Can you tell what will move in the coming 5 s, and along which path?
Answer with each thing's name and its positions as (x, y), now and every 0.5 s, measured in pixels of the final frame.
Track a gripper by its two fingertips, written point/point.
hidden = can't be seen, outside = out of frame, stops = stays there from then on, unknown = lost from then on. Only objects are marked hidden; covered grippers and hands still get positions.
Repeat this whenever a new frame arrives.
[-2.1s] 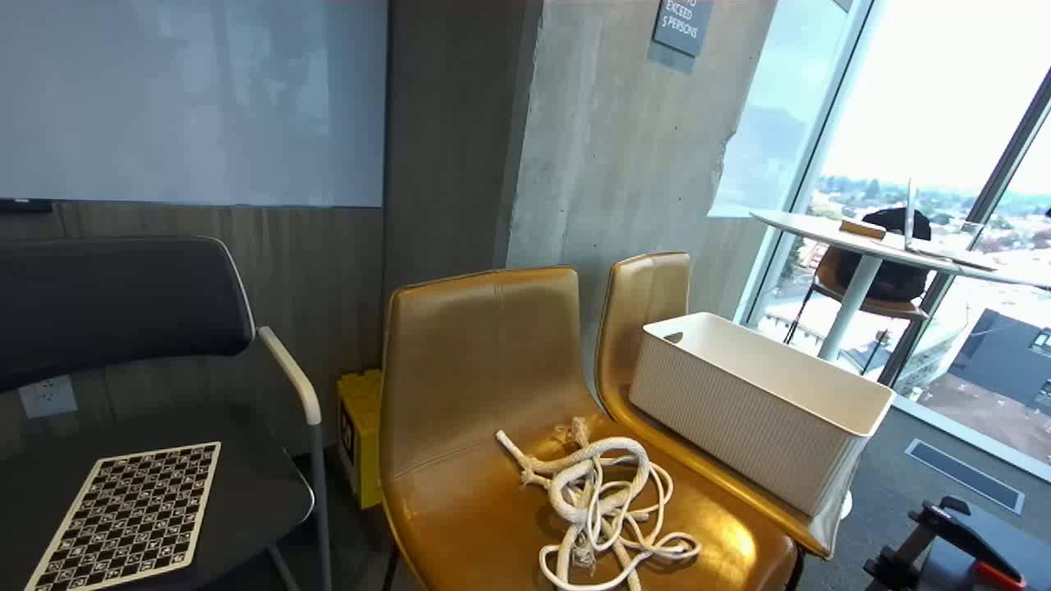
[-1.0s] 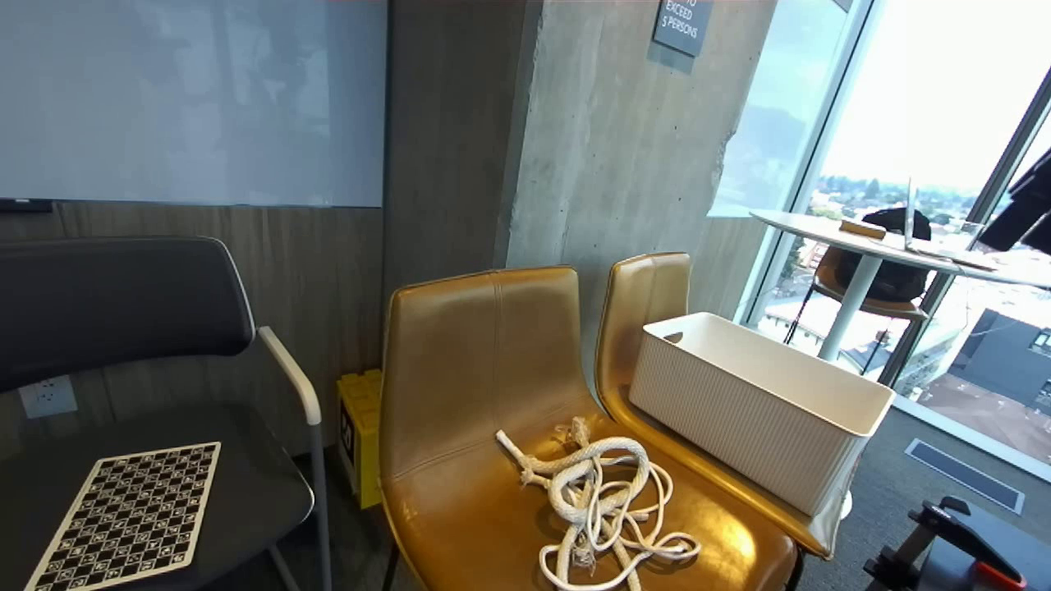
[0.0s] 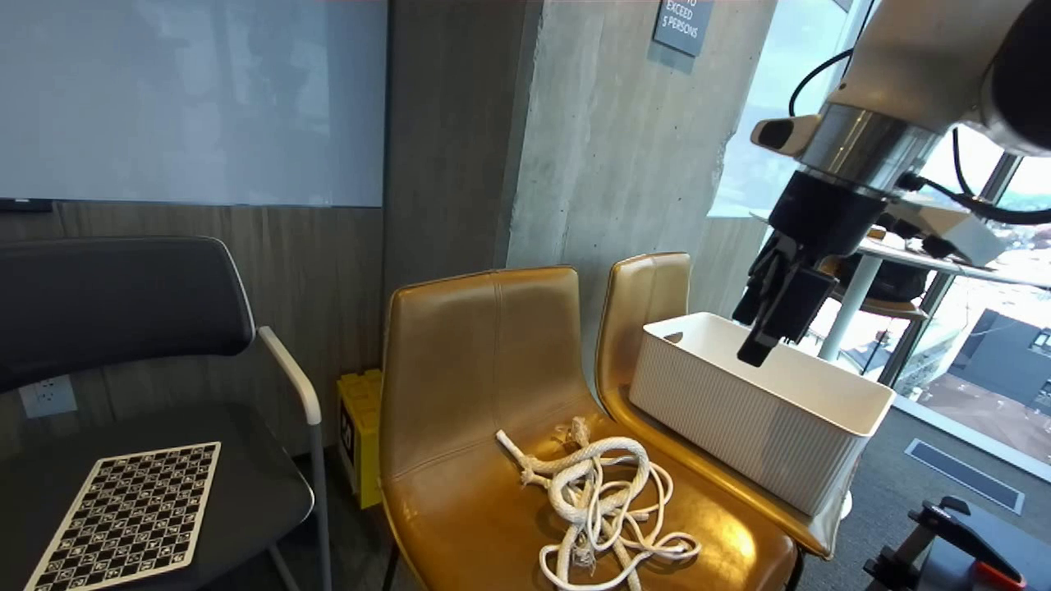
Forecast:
thick twisted white rope: (586, 473) (586, 473) (586, 473) (585, 475) (584, 478) (583, 481) (581, 483) (581, 473) (604, 420) (658, 293) (715, 180)
long thin white cord: (631, 512) (631, 512) (631, 512) (631, 512) (631, 512) (631, 512) (631, 512) (627, 502) (622, 469) (638, 424) (656, 376)
gripper: (742, 321)/(749, 359) (662, 364)/(659, 403) (623, 401)/(617, 440) (607, 422)/(601, 461) (608, 450)/(603, 490) (606, 466)/(602, 494) (606, 478)/(605, 482) (598, 458)/(598, 458) (614, 372)/(614, 372) (660, 218)/(660, 218) (733, 99)/(733, 99)

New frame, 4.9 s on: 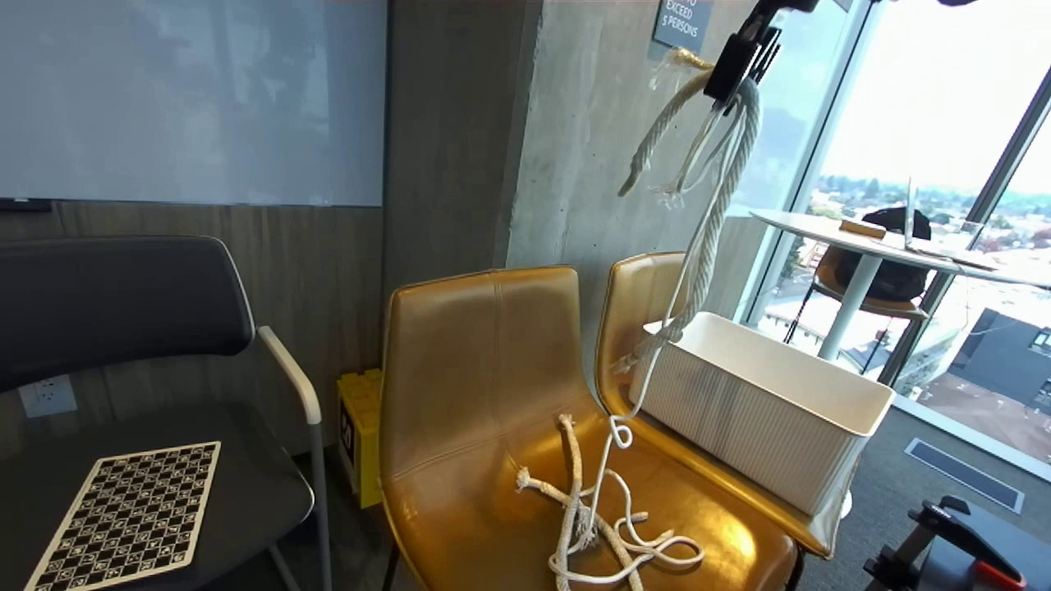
thick twisted white rope: (698, 200) (758, 130) (770, 166) (781, 230) (777, 291) (772, 340) (767, 363) hidden hidden hidden hidden
long thin white cord: (649, 391) (675, 339) (683, 353) (697, 383) (694, 399) (690, 416) (675, 441) (660, 460) stops
gripper: (714, 124)/(714, 124) (780, 46)/(780, 46) (787, 94)/(787, 94) (802, 172)/(802, 172) (784, 259)/(784, 259) (783, 303)/(781, 304) (785, 290)/(775, 297) (778, 300)/(772, 319) (745, 345)/(751, 381) (694, 386)/(707, 437) (638, 423)/(651, 479)

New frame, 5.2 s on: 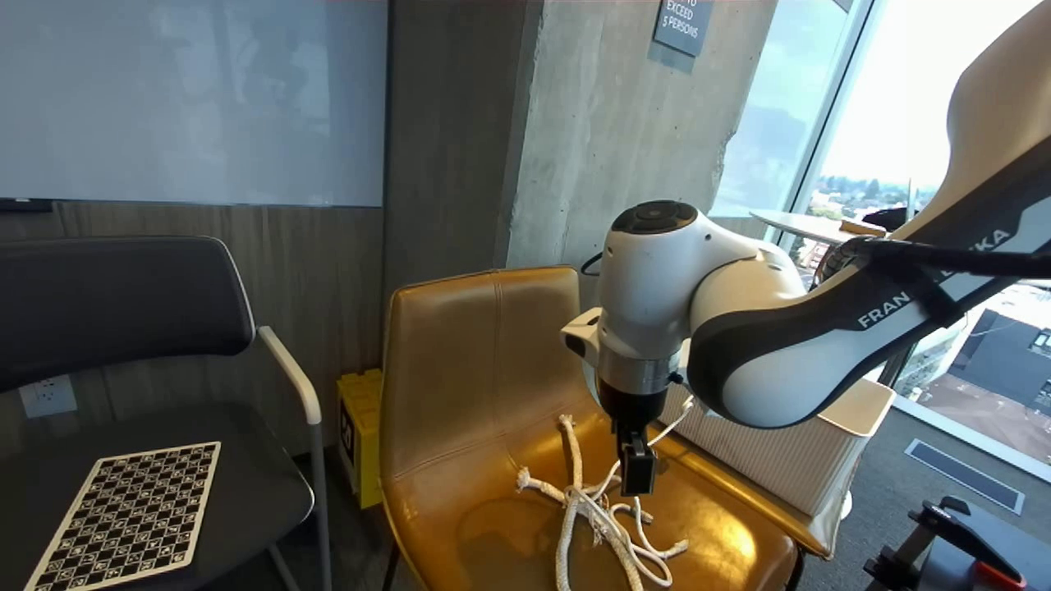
short frayed white cord: (581, 481) (581, 481) (582, 481) (583, 481) (586, 482) (593, 480) (602, 473) (606, 447) (622, 394) (649, 316) (682, 240)
thick braided white rope: (586, 540) (586, 540) (586, 540) (586, 540) (588, 540) (596, 537) (608, 528) (615, 512) (612, 503) (602, 500) (593, 497)
gripper: (618, 432)/(629, 489) (581, 441)/(581, 494) (583, 449)/(580, 500) (594, 457)/(590, 506) (597, 469)/(594, 521) (610, 476)/(607, 526) (617, 479)/(614, 510) (622, 471)/(622, 474) (626, 421)/(626, 421) (645, 324)/(645, 324) (709, 179)/(709, 179)

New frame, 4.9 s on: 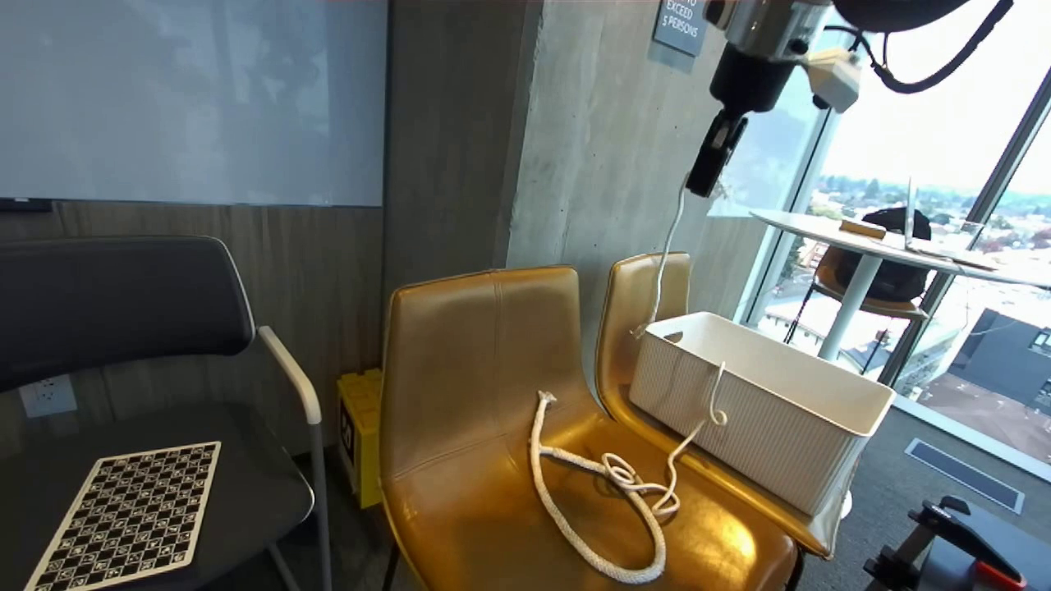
short frayed white cord: (672, 250) (750, 182) (751, 225) (780, 295) hidden hidden hidden hidden hidden hidden hidden
gripper: (697, 196)/(697, 196) (769, 123)/(769, 123) (786, 180)/(786, 180) (802, 253)/(801, 254) (806, 265)/(793, 271) (775, 309)/(765, 329) (745, 374)/(748, 414) (724, 415)/(731, 465) (687, 456)/(690, 510) (644, 469)/(642, 524) (619, 452)/(610, 502)

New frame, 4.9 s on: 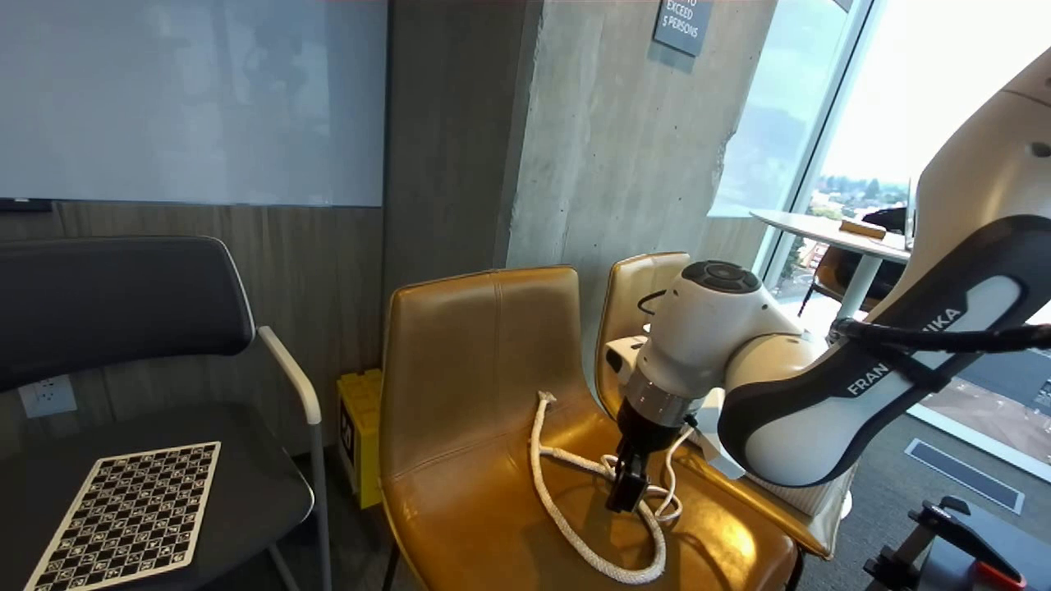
thick braided white rope: (593, 497) (593, 497) (594, 496) (597, 484) (601, 488) (598, 496) (611, 420) (672, 302) (725, 225) (729, 282) (726, 358)
gripper: (621, 456)/(613, 507) (618, 436)/(607, 481) (632, 456)/(621, 498) (629, 460)/(624, 477) (628, 467)/(627, 471) (617, 466)/(616, 470) (617, 350)/(615, 354) (683, 196)/(681, 199) (760, 92)/(757, 94) (810, 16)/(807, 18) (806, 78)/(803, 80)

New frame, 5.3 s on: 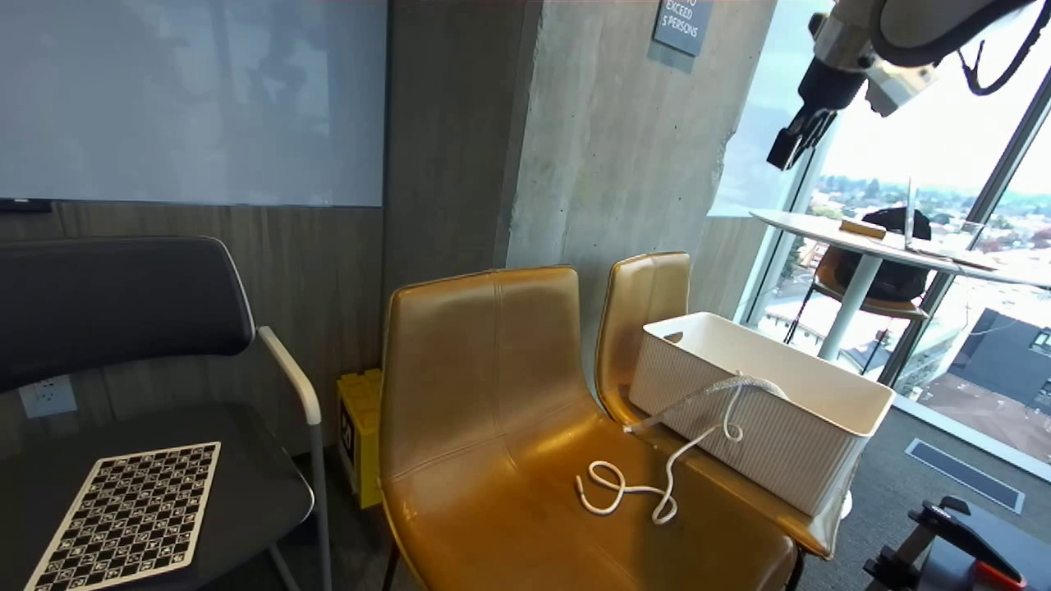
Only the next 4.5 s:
gripper: (783, 168)/(780, 170) (772, 268)/(765, 282) (761, 291)/(757, 331) (735, 293)/(734, 339) (722, 330)/(725, 379) (708, 348)/(712, 398) (702, 359)/(705, 407) (696, 371)/(697, 395) (701, 378)/(701, 382) (701, 373)/(701, 377)

